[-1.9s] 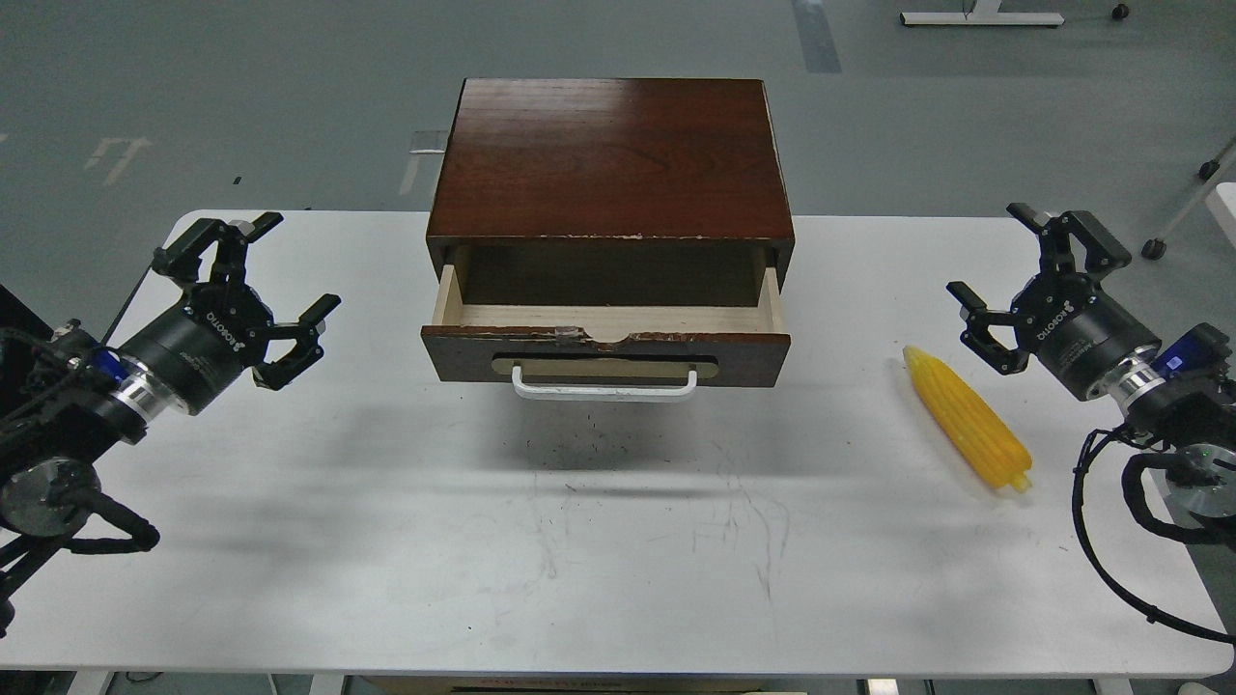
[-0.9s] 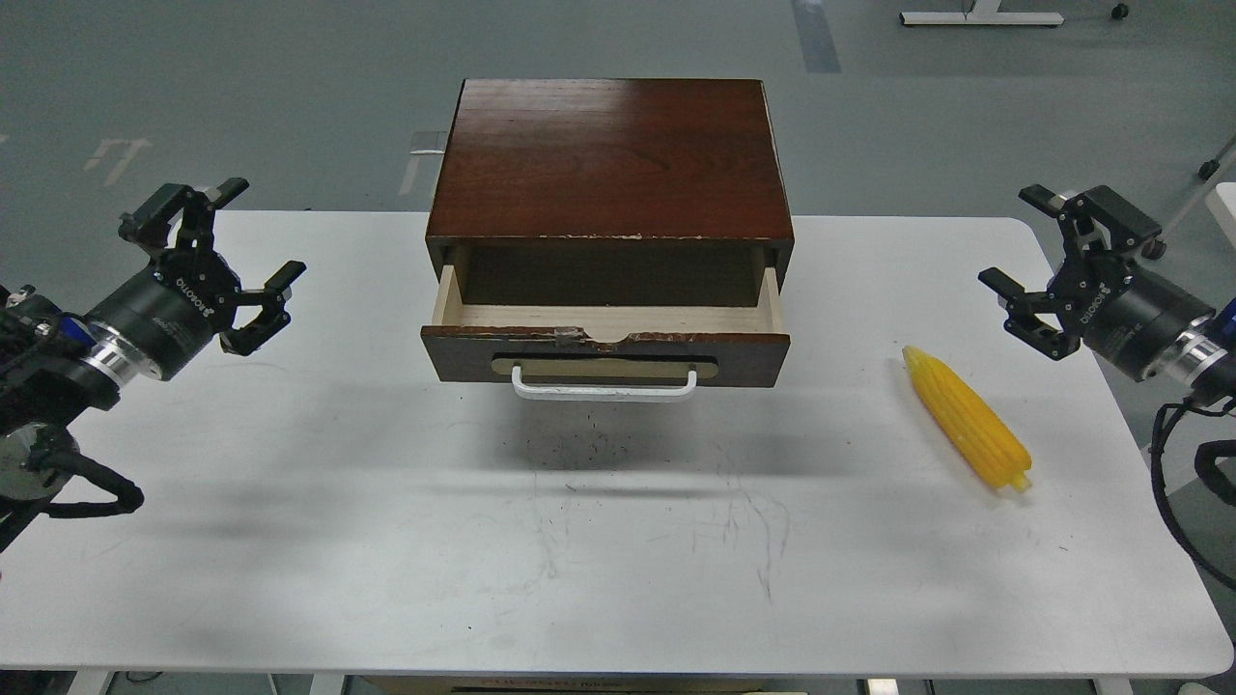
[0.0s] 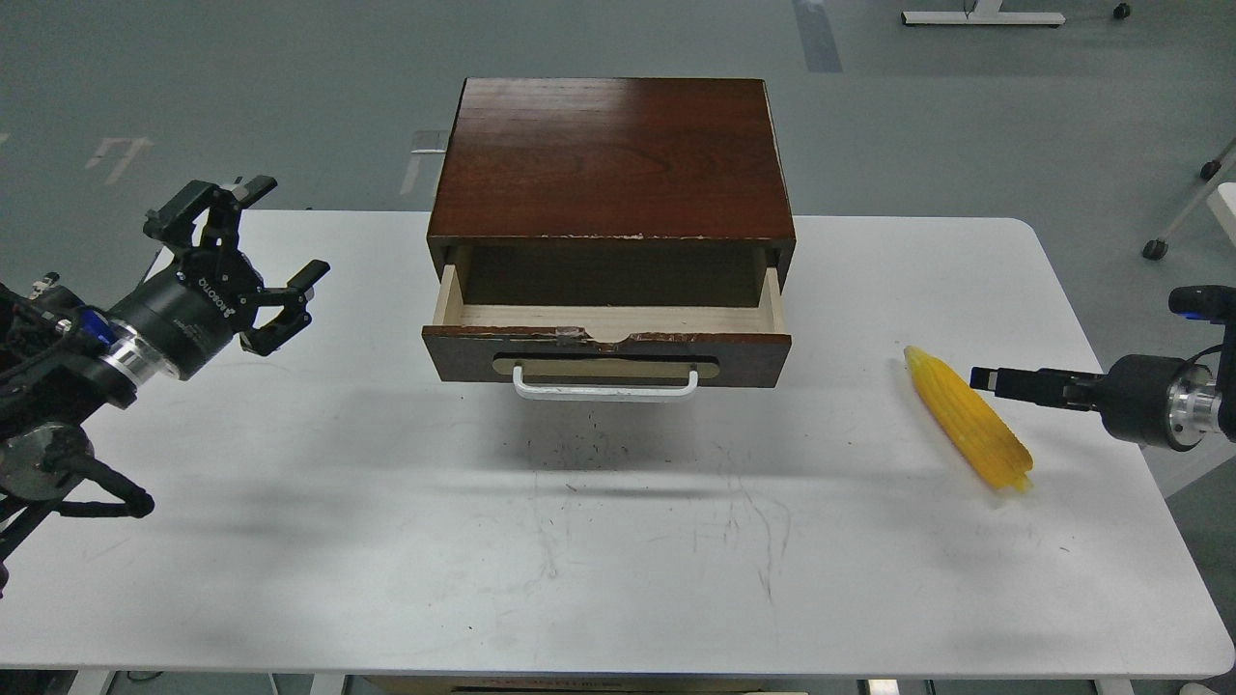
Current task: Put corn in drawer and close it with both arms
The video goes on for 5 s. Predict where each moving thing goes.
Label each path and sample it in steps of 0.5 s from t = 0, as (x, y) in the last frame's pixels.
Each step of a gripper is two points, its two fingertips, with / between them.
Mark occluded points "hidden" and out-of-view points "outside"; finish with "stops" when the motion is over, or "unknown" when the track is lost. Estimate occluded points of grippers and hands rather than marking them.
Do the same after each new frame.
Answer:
yellow corn cob: (970, 419) (970, 419) (961, 421) (940, 349) (831, 205) (704, 212) (602, 261) (588, 277) (604, 271) stops
robot's left gripper: (266, 177)/(319, 254) (268, 179)/(320, 256) (267, 181)/(319, 257) (267, 181)/(319, 258) (267, 178)/(319, 255) (260, 170)/(314, 247) (259, 170)/(313, 248) (256, 170)/(310, 247) (256, 168)/(311, 245) (247, 137)/(304, 218) (280, 70)/(328, 154)
robot's right gripper: (978, 379)/(1035, 387) (937, 405)/(991, 408) (940, 427)/(968, 428) (932, 376)/(946, 376) (844, 208)/(858, 203) (679, 221)/(691, 207) (618, 278)/(624, 258) (603, 324)/(620, 265) (587, 254)/(616, 185) (762, 67)/(800, 104) (965, 170)/(942, 238)

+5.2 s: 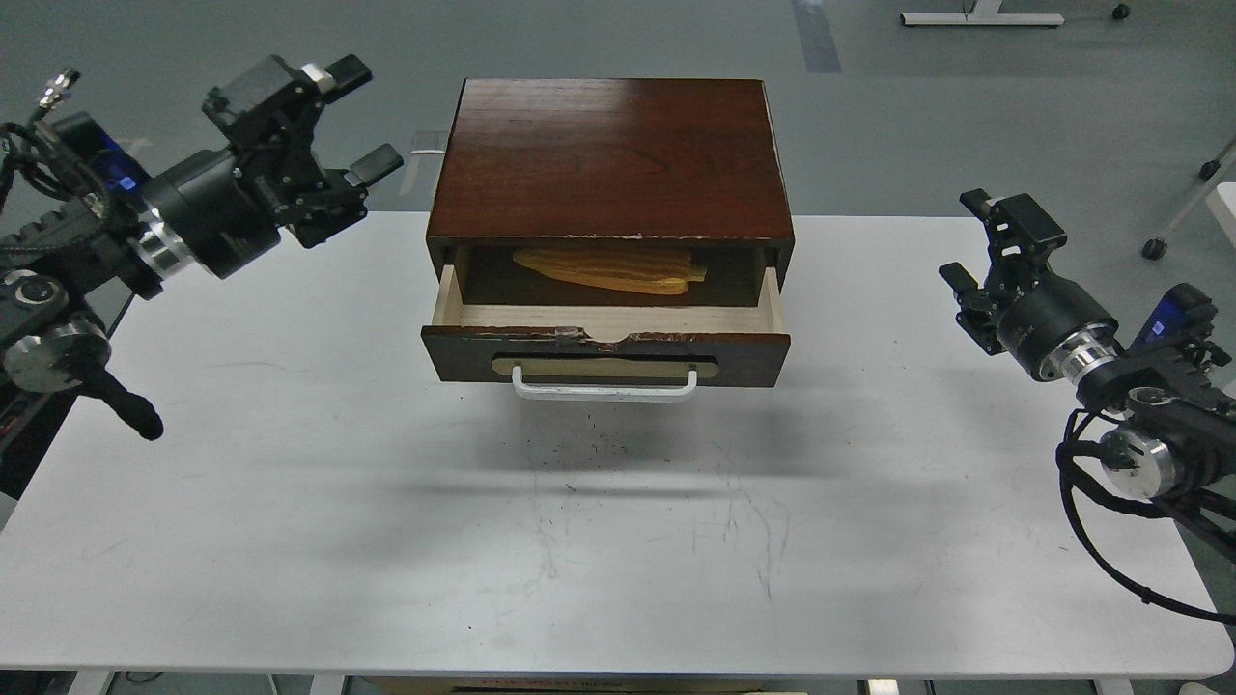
wooden drawer with white handle: (606, 317) (606, 317) (606, 317) (606, 317) (606, 317) (606, 317) (604, 310) (603, 294) (604, 276) (609, 264) (610, 259)
robot's left gripper: (367, 67)/(397, 145) (643, 255)/(643, 255) (634, 417)/(634, 417) (598, 417)/(598, 417) (599, 431)/(599, 431) (593, 410)/(593, 410) (583, 391)/(583, 391) (573, 361)/(573, 361) (549, 330)/(549, 330) (537, 318)/(537, 318) (534, 306)/(534, 306)
robot's right gripper: (975, 199)/(953, 265) (984, 219)/(964, 284) (982, 239)/(963, 303) (978, 244)/(960, 308) (979, 246)/(960, 310) (978, 258)/(960, 321) (977, 260)/(960, 323) (976, 272)/(960, 335) (977, 281)/(961, 344) stops

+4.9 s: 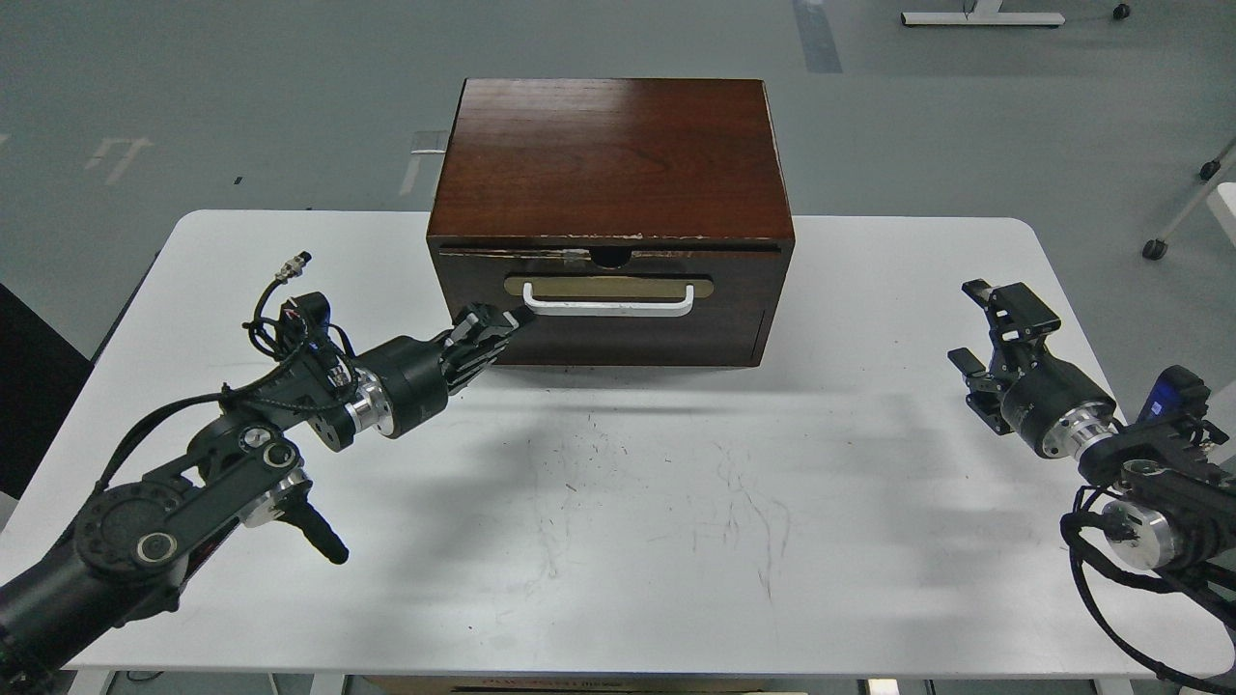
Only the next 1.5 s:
robot's left gripper: (532, 308)/(532, 308) (532, 300)/(532, 300) (543, 348)/(535, 364) (404, 173)/(440, 253)
robot's right gripper: (977, 288)/(961, 351) (978, 290)/(962, 353) (980, 282)/(963, 344) (988, 255)/(963, 320)

